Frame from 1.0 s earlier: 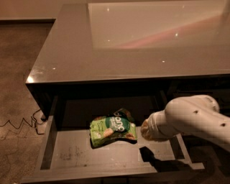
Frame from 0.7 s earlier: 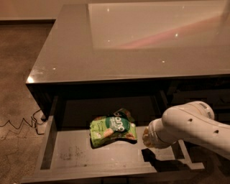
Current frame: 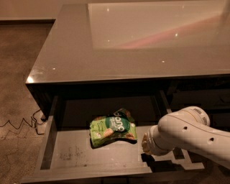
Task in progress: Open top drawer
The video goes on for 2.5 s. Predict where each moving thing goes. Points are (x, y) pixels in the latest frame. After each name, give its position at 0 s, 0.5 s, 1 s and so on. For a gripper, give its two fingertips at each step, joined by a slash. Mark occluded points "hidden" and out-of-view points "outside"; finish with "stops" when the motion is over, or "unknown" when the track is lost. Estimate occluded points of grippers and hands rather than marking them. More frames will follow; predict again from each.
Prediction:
gray drawer: (113, 136) (113, 138) (114, 143) (114, 146) stops
green chip bag: (113, 128) (113, 130) (114, 136) (114, 138) stops
robot gripper: (143, 143)/(143, 147) (145, 152)/(146, 155) (148, 161)/(149, 165) (148, 160)/(148, 164) (147, 160)/(148, 164) (145, 153)/(150, 173)

